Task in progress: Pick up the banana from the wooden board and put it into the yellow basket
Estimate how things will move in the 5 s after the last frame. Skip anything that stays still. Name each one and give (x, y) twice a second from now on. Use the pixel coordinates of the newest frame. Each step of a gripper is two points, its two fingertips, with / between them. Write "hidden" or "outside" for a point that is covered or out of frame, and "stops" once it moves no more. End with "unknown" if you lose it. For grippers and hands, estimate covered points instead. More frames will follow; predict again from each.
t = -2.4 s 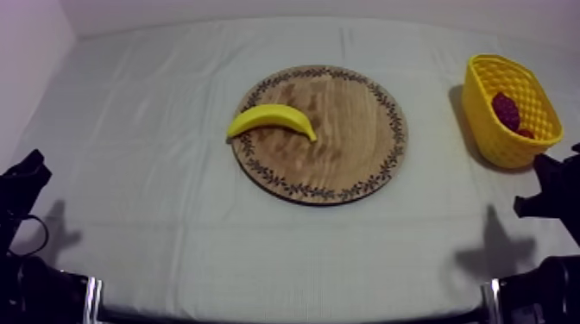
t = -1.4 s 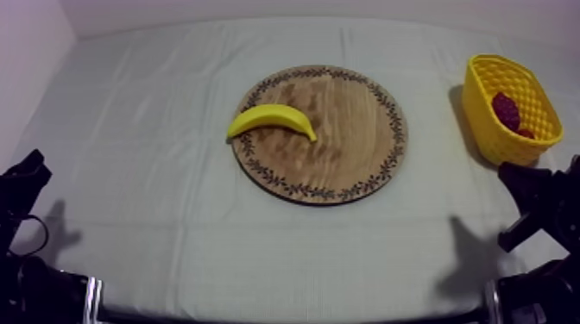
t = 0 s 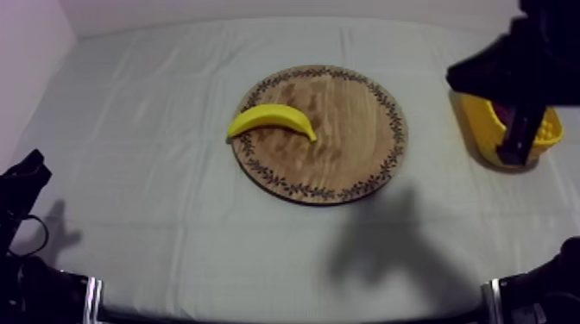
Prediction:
yellow banana: (272, 119) (272, 119) (272, 119) (272, 119) (272, 119) (272, 119) (272, 119) (272, 120) (275, 125) (268, 98) (260, 53)
robot's right gripper: (436, 87)/(436, 87) (357, 60)/(357, 59) (306, 59)/(306, 59) (289, 62)/(290, 56) (277, 83)/(290, 37) (272, 111)/(286, 55) (263, 138)/(275, 88) (262, 145)/(274, 99) (266, 141)/(271, 120) (261, 124)/(266, 104) (256, 73)/(264, 50)

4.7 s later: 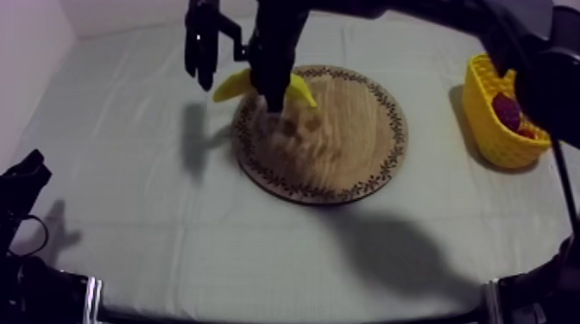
yellow banana: (265, 84) (257, 33) (343, 31) (429, 30) (501, 35) (515, 66) (524, 96) (509, 119) stops
robot's right gripper: (259, 105)/(265, 83) (254, 57)/(263, 32) (302, 43)/(315, 22) (393, 34)/(410, 20) (484, 53)/(502, 46) (521, 69)/(539, 66) (494, 103)/(512, 100) (470, 113)/(512, 110) (480, 80)/(524, 80) (520, 40)/(557, 47) (564, 34)/(572, 36)

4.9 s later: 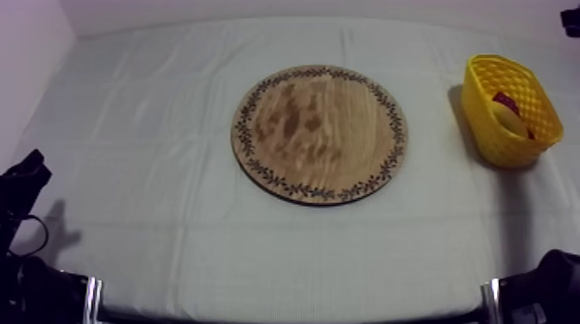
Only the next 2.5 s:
robot's right gripper: (557, 32)/(570, 36) outside (576, 101)/(576, 101) (548, 147)/(549, 147) (542, 162)/(542, 162) (537, 159)/(538, 159)

